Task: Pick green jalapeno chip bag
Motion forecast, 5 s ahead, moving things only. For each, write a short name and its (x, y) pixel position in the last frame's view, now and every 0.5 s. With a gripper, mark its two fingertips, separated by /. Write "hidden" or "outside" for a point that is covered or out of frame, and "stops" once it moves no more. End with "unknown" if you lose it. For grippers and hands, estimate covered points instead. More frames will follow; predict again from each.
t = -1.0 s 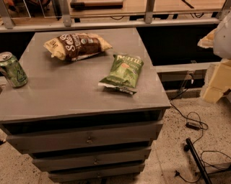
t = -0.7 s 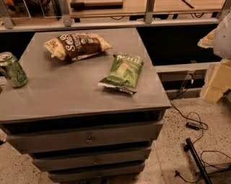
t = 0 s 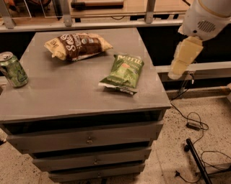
robot gripper with yellow fingers: (173, 77)/(179, 31) (142, 60)/(160, 24) (115, 59)/(148, 33) (111, 58)/(146, 34) (107, 57)/(144, 35) (108, 61)/(149, 44) (105, 67)/(149, 55) (103, 71)/(148, 61) (104, 74)/(147, 68) (109, 76)/(144, 72) (115, 76)/(140, 73)

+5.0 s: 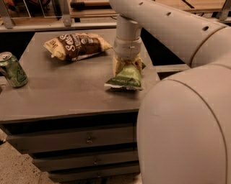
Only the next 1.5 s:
green jalapeno chip bag: (127, 74) (127, 73) (127, 73) (126, 61)
robot gripper with yellow fingers: (115, 76)/(140, 73) (115, 76)/(140, 73) (115, 75)/(140, 73) (115, 63)/(138, 59)

